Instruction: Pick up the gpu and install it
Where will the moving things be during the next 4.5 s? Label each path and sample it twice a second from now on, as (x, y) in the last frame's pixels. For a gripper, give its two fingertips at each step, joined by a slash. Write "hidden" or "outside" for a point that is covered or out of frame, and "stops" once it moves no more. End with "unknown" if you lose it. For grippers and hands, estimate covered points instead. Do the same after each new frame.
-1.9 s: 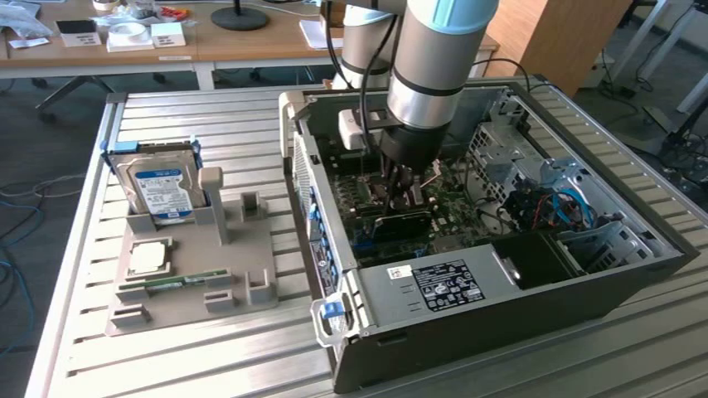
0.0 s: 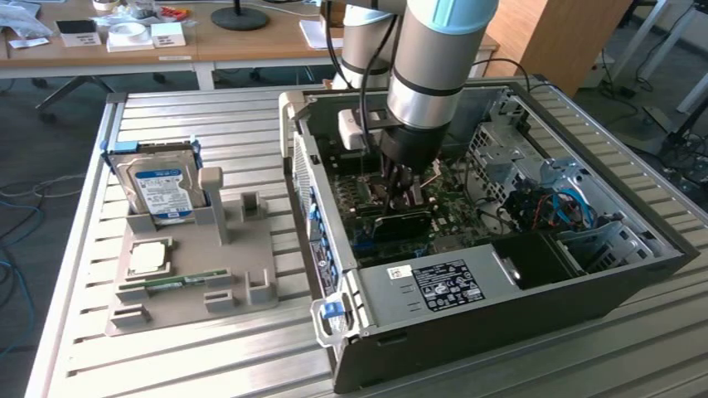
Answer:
gripper: (391, 213)/(391, 213) (392, 209)/(392, 209) (394, 203)/(394, 203) (396, 196)/(396, 196) (397, 189)/(397, 189) (399, 181)/(399, 182) (401, 174)/(401, 174) stops

